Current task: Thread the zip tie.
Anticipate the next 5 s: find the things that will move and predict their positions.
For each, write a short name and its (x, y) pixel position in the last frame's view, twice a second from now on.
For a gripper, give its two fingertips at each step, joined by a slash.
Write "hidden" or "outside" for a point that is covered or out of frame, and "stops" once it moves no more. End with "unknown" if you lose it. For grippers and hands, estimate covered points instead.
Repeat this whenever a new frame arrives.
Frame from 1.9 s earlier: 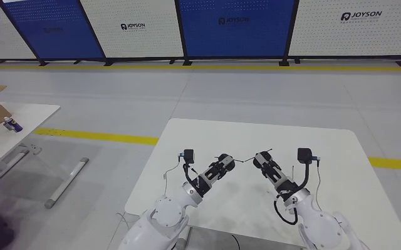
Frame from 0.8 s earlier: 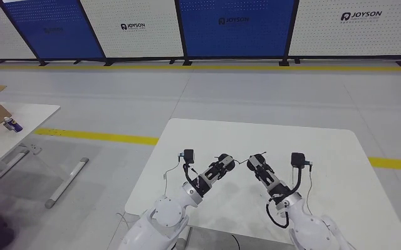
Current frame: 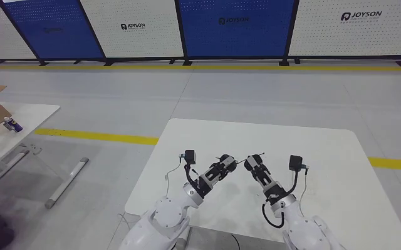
black zip tie: (251, 158) (256, 156) (261, 159) (261, 159) (262, 159) (267, 157) (263, 155) (258, 154) (256, 155) stops
robot's right gripper: (246, 157)/(246, 157) (251, 155)/(252, 155) (257, 157)/(257, 157) (257, 157)/(257, 157) (258, 157)/(258, 157) (264, 155)/(264, 155) (256, 152)/(256, 152) (253, 153)/(253, 153) stops

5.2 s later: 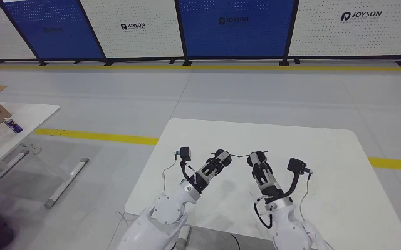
robot's right gripper: (250, 152)/(250, 152) (249, 152)/(250, 152) (251, 152)/(251, 152) (251, 151)/(251, 152) (250, 152)/(250, 152) (245, 153)/(245, 153) (244, 152)/(245, 152) (245, 153)/(245, 153) (242, 152)/(248, 154) (245, 154)/(245, 154) (237, 155)/(237, 155)

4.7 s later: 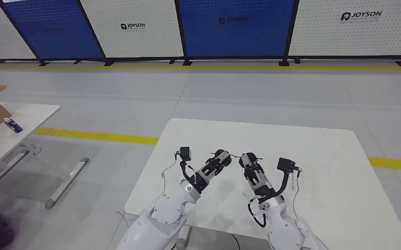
robot's left gripper: (228, 151)/(228, 151) (231, 154)/(231, 154) (230, 153)/(230, 152) (228, 155)/(230, 153) (232, 156)/(233, 155) (234, 156)/(234, 155) (235, 156)/(235, 156) (233, 154)/(233, 154) (234, 154)/(234, 154) (234, 156)/(234, 156) (235, 157)/(235, 157)
robot's right gripper: (241, 154)/(241, 154) (237, 155)/(238, 155) (241, 155)/(241, 155) (241, 156)/(241, 156) (242, 155)/(242, 155) (240, 155)/(241, 155) (241, 155)/(241, 155) (243, 153)/(249, 154) (244, 153)/(251, 154) (244, 155)/(244, 155) (241, 156)/(241, 156)

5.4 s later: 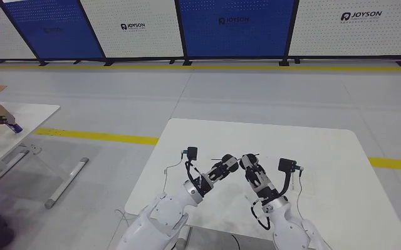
blue spray can: (13, 126) (13, 126) (8, 116) hidden hidden hidden hidden hidden hidden hidden hidden
robot's left gripper: (236, 157)/(236, 157) (235, 156)/(235, 156) (235, 155)/(235, 155) (236, 157)/(236, 157) (237, 159)/(237, 158) (231, 159)/(237, 155) (232, 157)/(235, 155) (234, 157)/(234, 157) (232, 154)/(232, 154) stops
robot's right gripper: (241, 156)/(241, 156) (243, 154)/(245, 154) (242, 156)/(256, 156) (247, 155)/(247, 155) (245, 156)/(245, 156) (247, 155)/(247, 155) (248, 155)/(248, 155) (249, 156)/(249, 156) (242, 158)/(256, 159) (249, 160)/(267, 164) (245, 161)/(271, 160)

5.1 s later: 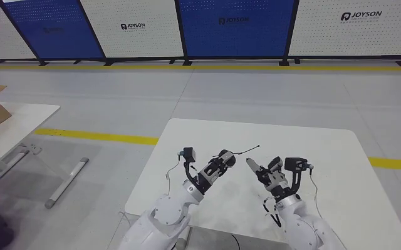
black zip tie: (227, 154) (229, 154) (231, 155) (234, 158) (235, 159) (235, 160) (235, 160) (236, 160) (234, 160) (230, 157) (219, 151)
black zip tie: (247, 151) (250, 151) (252, 152) (255, 156) (256, 158) (253, 158) (250, 159) (249, 161) (248, 163) (241, 161) (226, 154)
robot's left gripper: (232, 151)/(232, 151) (234, 152)/(234, 151) (236, 152)/(236, 152) (240, 155)/(240, 155) (240, 158)/(240, 158) (240, 158)/(240, 158) (240, 158)/(240, 158) (241, 157)/(241, 157) (241, 156)/(241, 156) (237, 153)/(237, 153) (223, 146)/(223, 146)
robot's right gripper: (245, 161)/(271, 160) (239, 165)/(271, 161) (237, 165)/(263, 161) (238, 162)/(252, 159) (238, 161)/(249, 158) (242, 161)/(242, 160) (240, 163)/(240, 163) (240, 164)/(240, 164) (241, 165)/(241, 165) (241, 164)/(245, 163) (289, 160)/(301, 163)

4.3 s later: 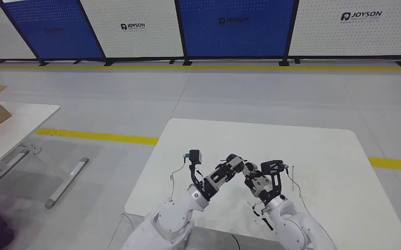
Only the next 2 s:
black zip tie: (234, 159) (223, 154) (213, 148) stops
black zip tie: (247, 164) (232, 157) (217, 149) stops
robot's left gripper: (241, 156)/(241, 156) (228, 148)/(228, 148) (216, 144)/(216, 144) stops
robot's right gripper: (241, 166)/(241, 166) (259, 160)/(276, 159) (337, 165)/(335, 172) (340, 164)/(337, 172) (358, 160)/(350, 171)

